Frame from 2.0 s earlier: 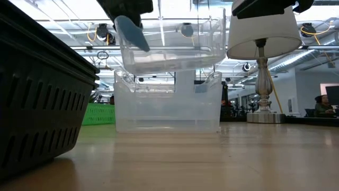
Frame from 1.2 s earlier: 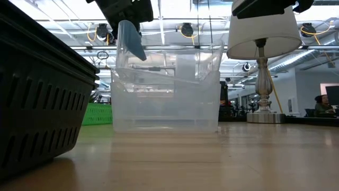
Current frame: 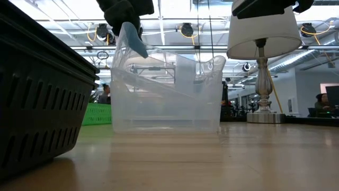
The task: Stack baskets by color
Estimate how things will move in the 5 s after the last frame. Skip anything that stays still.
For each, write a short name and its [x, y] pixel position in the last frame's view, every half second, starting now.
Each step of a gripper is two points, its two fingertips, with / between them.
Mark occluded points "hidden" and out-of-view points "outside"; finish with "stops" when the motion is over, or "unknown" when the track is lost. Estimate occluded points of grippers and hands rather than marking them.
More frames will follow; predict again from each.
clear plastic bin: [167, 70] [171, 69] [174, 68] [177, 76] [179, 85] stops
clear plastic bin: [166, 103] [169, 103] [173, 103] [176, 103] stops
green plastic basket: [90, 114] [90, 114] [90, 114] [90, 114] [90, 114] [90, 114] [90, 114] [90, 114] [90, 114] [86, 114] [71, 113]
robot's left gripper: [147, 58]/[147, 57] [151, 51]/[151, 51] [153, 46]/[153, 46] [151, 65]/[151, 64] [145, 69]/[145, 68] [118, 81]/[120, 82] [86, 102]/[90, 104] [81, 96]/[83, 98] [79, 98]/[75, 101] [80, 105]/[75, 108] [71, 103]/[70, 104]
robot's right gripper: [238, 18]/[235, 16] [238, 18]/[235, 16] [238, 18]/[235, 16] [238, 18]/[235, 16] [238, 18]/[235, 16] [241, 34]/[237, 30] [239, 39]/[236, 35] [239, 39]/[236, 34] [239, 39]/[236, 34] [237, 35]/[234, 31] [237, 34]/[234, 30]

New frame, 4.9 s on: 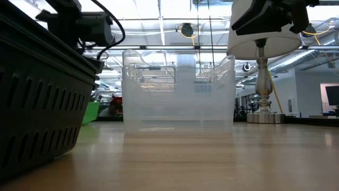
green plastic basket: [71, 113] hidden [2, 16] hidden hidden hidden hidden hidden hidden hidden hidden
robot's left gripper: [73, 108]/[72, 108] [55, 57]/[55, 57] outside outside outside outside outside outside [151, 21]/[151, 21] [125, 40]/[125, 40] [109, 45]/[109, 45]
robot's right gripper: [237, 34]/[234, 30] [237, 34]/[234, 30] [242, 28]/[237, 26] [240, 20]/[236, 18] [237, 12]/[233, 10] [237, 12]/[233, 10] [236, 10]/[233, 9] outside [259, 15]/[258, 15] [256, 42]/[256, 42] [249, 48]/[249, 48]

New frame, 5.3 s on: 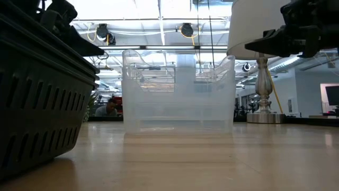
robot's left gripper: [104, 51]/[104, 51] [93, 50]/[93, 50] [86, 53]/[86, 53] [86, 45]/[86, 45] [86, 44]/[86, 43] [86, 47]/[85, 46] [81, 36]/[81, 36] [82, 37]/[81, 37] [83, 45]/[82, 45] stops
robot's right gripper: [247, 47]/[247, 47] [250, 58]/[250, 58] [254, 69]/[254, 69] [259, 62]/[259, 62] [266, 48]/[266, 48] [266, 54]/[266, 54] [267, 52]/[267, 52] [267, 47]/[267, 47] stops

